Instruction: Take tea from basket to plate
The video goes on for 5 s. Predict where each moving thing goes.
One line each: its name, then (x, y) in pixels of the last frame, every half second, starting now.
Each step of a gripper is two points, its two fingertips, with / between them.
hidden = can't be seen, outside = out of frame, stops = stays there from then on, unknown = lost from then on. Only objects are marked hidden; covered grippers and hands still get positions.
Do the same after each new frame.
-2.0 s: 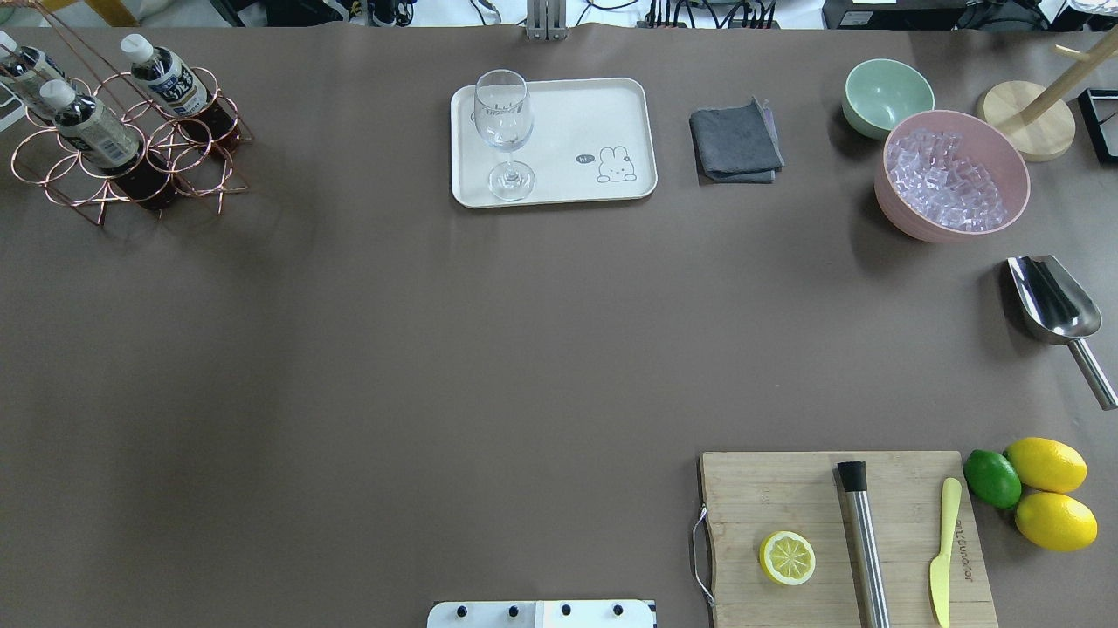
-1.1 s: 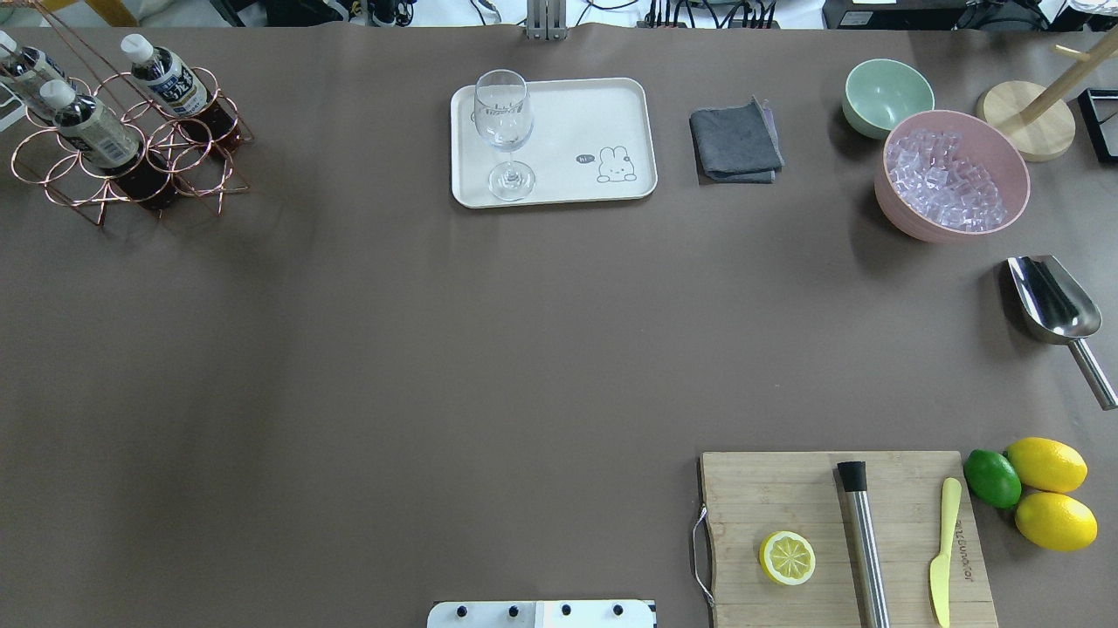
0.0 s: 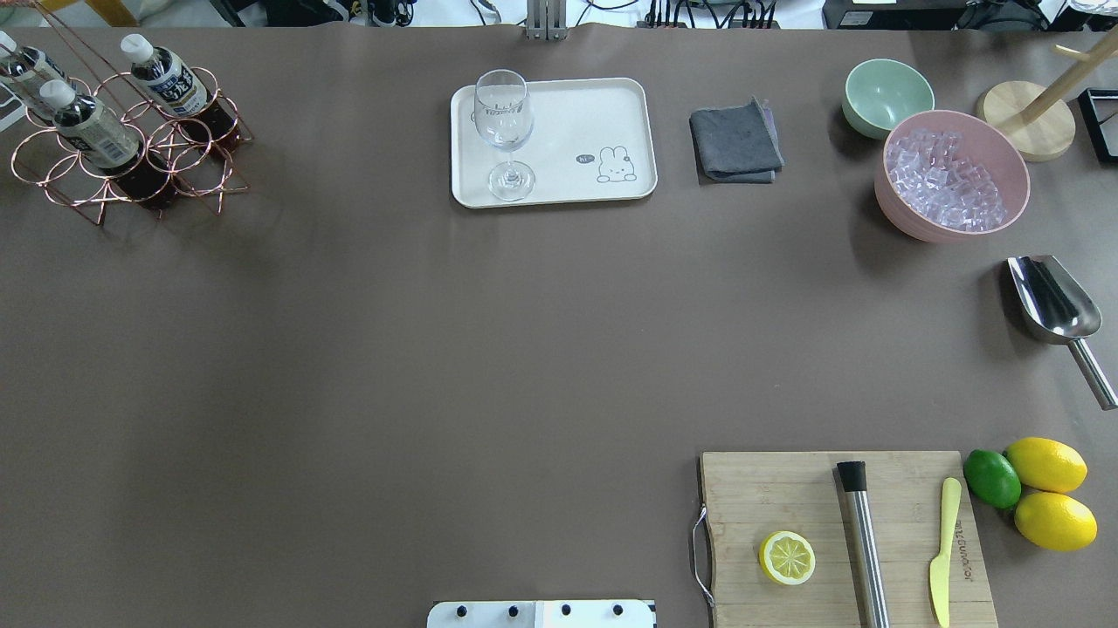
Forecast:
robot's right gripper: outside outside outside outside outside outside outside outside (1084, 245)/outside (1075, 249)/outside (1071, 245)/outside

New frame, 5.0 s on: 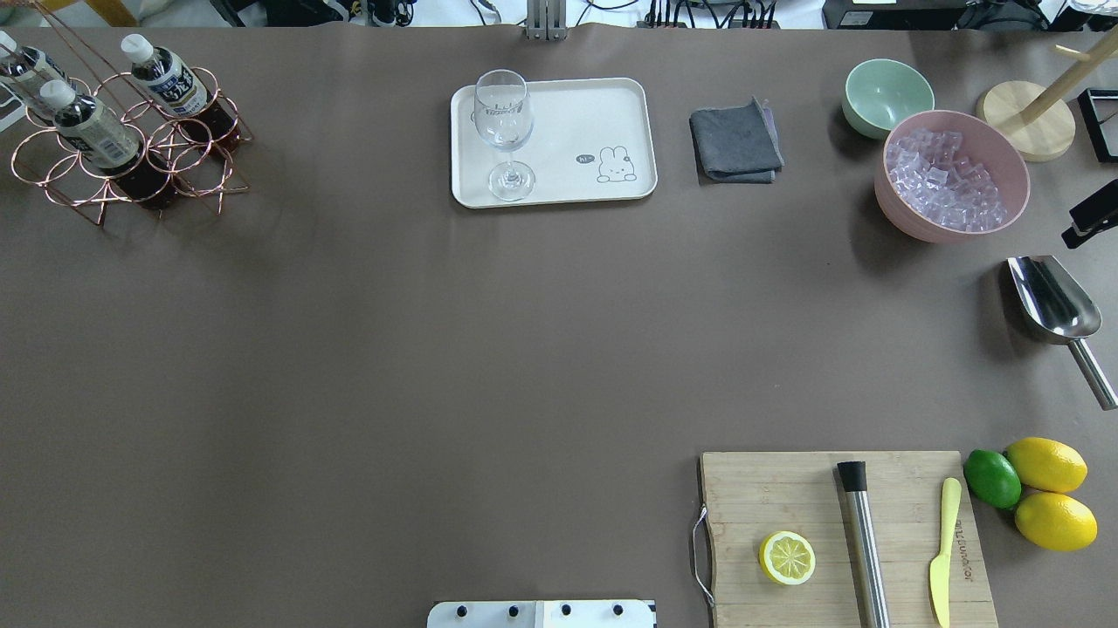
copper wire basket: (126, 140) (126, 140) (126, 140) (126, 140) (126, 140) (123, 138) (109, 135) (100, 158) (124, 160) (158, 187) (229, 199)
tea bottle with dark label: (183, 94) (183, 94) (183, 94) (183, 94) (183, 94) (186, 93) (172, 86) (167, 104) (189, 102) (242, 136) (317, 154)
tea bottle with pale label: (110, 147) (110, 147) (110, 147) (110, 147) (110, 147) (102, 144) (79, 140) (63, 164) (84, 168) (130, 196) (210, 216)
tea bottle with pale label: (49, 92) (49, 92) (49, 92) (49, 92) (49, 92) (54, 86) (34, 78) (23, 94) (39, 94) (83, 116) (156, 133)
robot's left gripper: outside outside outside outside (7, 23)/(14, 7) (2, 14)/outside outside outside outside outside (89, 48)/(98, 24)
robot's right gripper: (1072, 245)/outside (1066, 237)/outside (1062, 235)/outside (1061, 234)/outside (1058, 237)/outside (1063, 244)/outside (1067, 250)/outside (1066, 249)/outside (1066, 250)/outside (1074, 262)/outside (1079, 269)/outside

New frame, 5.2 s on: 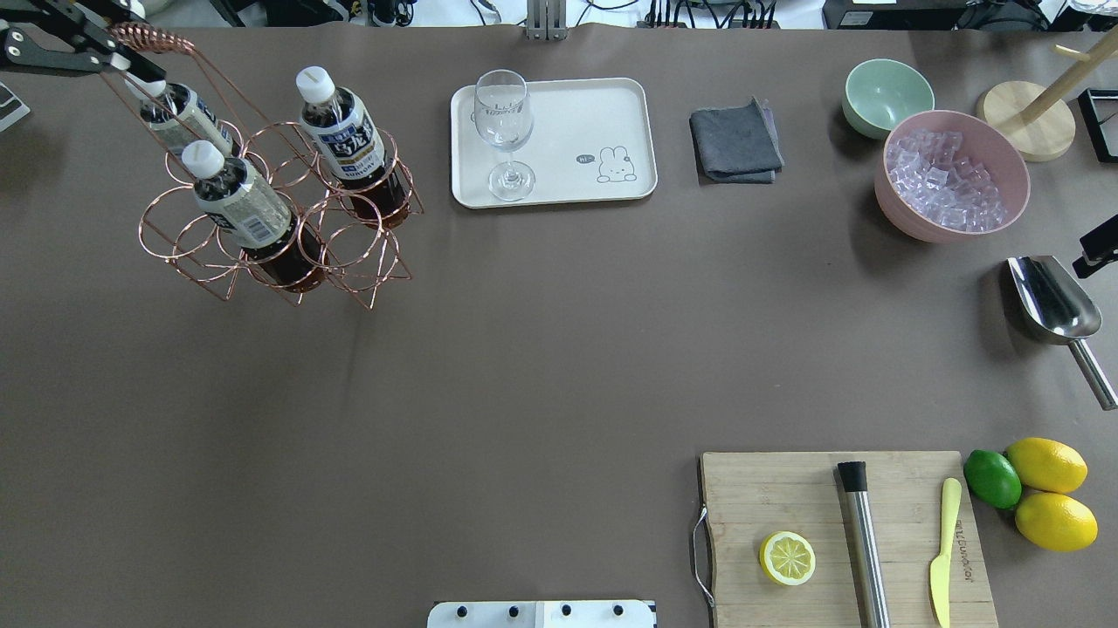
copper wire basket: (272, 197) (355, 250) (407, 261) (438, 284) (461, 292) (477, 314) (508, 322) (534, 327) (551, 332) (561, 338) (562, 338)
tea bottle with dark label: (356, 152) (428, 203) (474, 209) (508, 234) (532, 242) (552, 265) (579, 273) (602, 278) (616, 282) (625, 289) (625, 288)
tea bottle with pale label: (255, 218) (341, 274) (400, 284) (431, 309) (454, 319) (470, 338) (503, 349) (530, 355) (546, 359) (556, 366) (557, 365)
tea bottle with pale label: (196, 136) (269, 204) (320, 224) (353, 246) (381, 253) (399, 274) (430, 284) (457, 290) (473, 294) (482, 301) (482, 300)
robot's left gripper: (148, 68)/(155, 45) (265, 128)/(270, 106) (349, 168)/(351, 146) (384, 183)/(386, 161) (417, 204)/(419, 182) (444, 222)/(447, 199) (499, 241)/(499, 218) (520, 249)/(521, 226) (536, 256)/(536, 233) stops
robot's right gripper: (1079, 268)/outside (1083, 279)/outside (1083, 281)/outside (1081, 279)/outside (1089, 286)/outside (1093, 290)/outside (1097, 298)/outside (1095, 295)/outside (1091, 288)/outside (1087, 283)/outside (1067, 270)/outside

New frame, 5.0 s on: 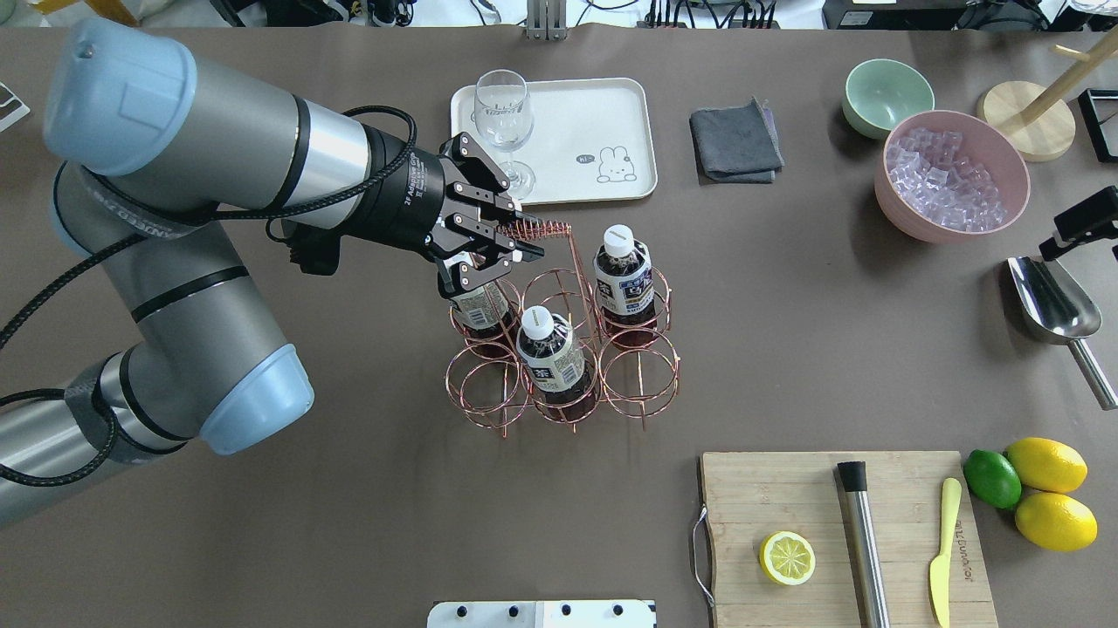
robot's right gripper: (1071, 273)/outside (947, 217)/(1017, 229) (780, 187)/(852, 212) (634, 161)/(709, 188) (578, 217)/(653, 237) (580, 233)/(660, 243) (584, 256)/(661, 262) (603, 275)/(653, 278) (600, 271)/(652, 273) (600, 269)/(648, 271) (603, 265)/(641, 267)

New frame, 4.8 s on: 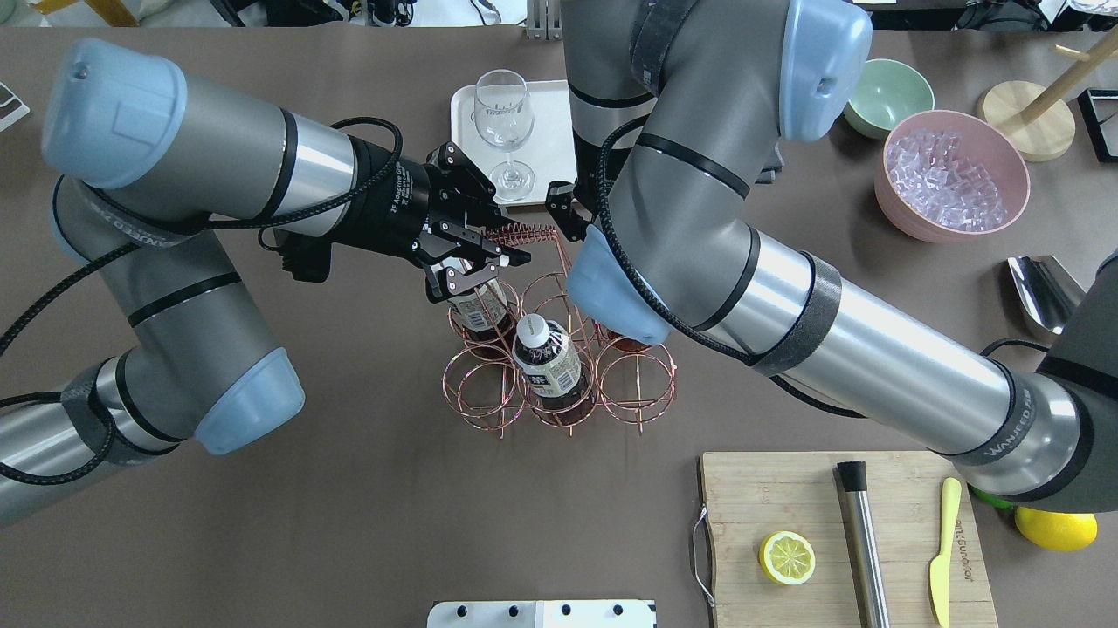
copper wire basket: (559, 340) (559, 340) (559, 340) (559, 340) (556, 336) (554, 332) (532, 266) (452, 245) (300, 202) (206, 202) (164, 186)
tea bottle with dark label: (622, 293) (629, 284) (636, 274) (643, 261) (643, 168) (643, 75) (641, 58) (641, 70) (630, 89) (618, 99) (611, 103)
tea bottle with pale label: (554, 370) (554, 370) (554, 370) (554, 370) (550, 364) (547, 358) (524, 297) (435, 274) (281, 227) (183, 221) (133, 197)
tea bottle with pale label: (480, 304) (480, 304) (480, 304) (480, 303) (475, 300) (470, 297) (446, 234) (365, 201) (224, 147) (139, 140) (104, 121)
robot's left gripper: (526, 258)/(525, 237) (526, 258)/(526, 237) (526, 258)/(525, 237) (526, 258)/(526, 237) (523, 254)/(522, 233) (519, 243)/(518, 221) (503, 203)/(503, 181) (400, 143)/(404, 120) (223, 103)/(230, 80) (106, 87)/(114, 65) (30, 70)/(40, 50)
robot's right gripper: (605, 268)/(642, 269) (599, 261)/(640, 263) (603, 262)/(634, 264) (623, 254)/(656, 256) (641, 170)/(678, 174) (648, 39)/(686, 43) (635, 0)/(666, 2) (641, 13)/(669, 15) (628, 40)/(654, 40) (610, 59)/(636, 59) (605, 66)/(631, 66)

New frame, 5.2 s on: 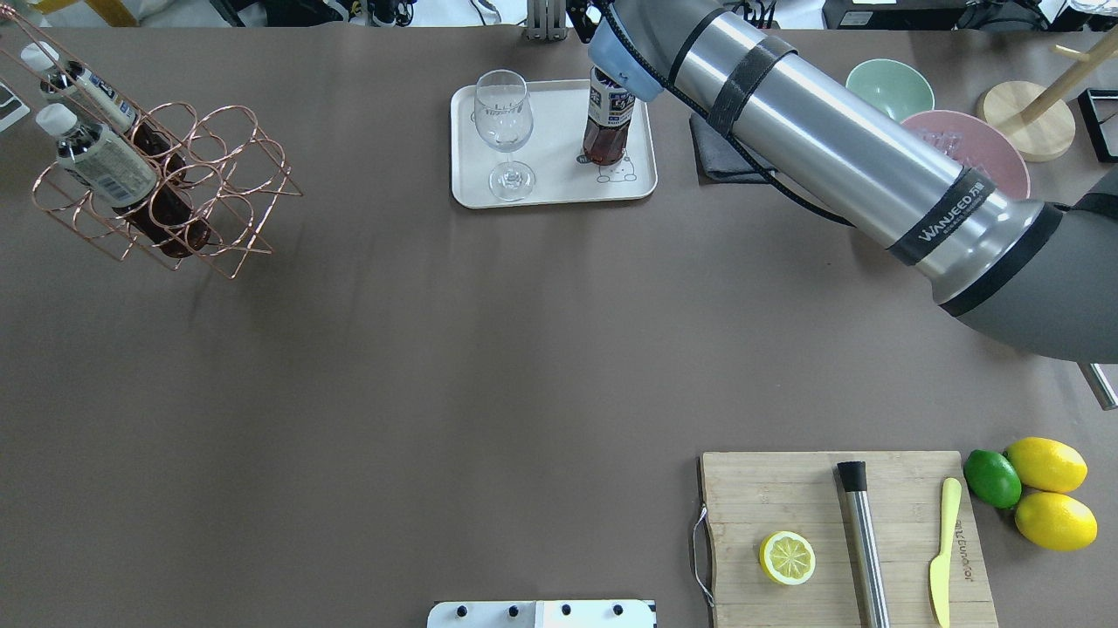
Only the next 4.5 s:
copper wire basket: (161, 174) (126, 122) (137, 100) (123, 98) (118, 105) (129, 108) (124, 110) stops
tea bottle with pale label: (124, 181) (91, 128) (105, 106) (98, 103) (92, 111) (103, 115) (97, 115) stops
tea bottle with pale label: (101, 108) (65, 62) (71, 42) (56, 43) (49, 51) stops
robot's left gripper: (3, 41)/(13, 21) outside outside outside outside outside outside stops
robot's right gripper: (605, 67)/(630, 67) (604, 68)/(628, 68) (584, 60)/(641, 61) (592, 51)/(662, 51) (763, 119)/(838, 110) (923, 184)/(996, 172) (1030, 226)/(1101, 211) outside outside outside

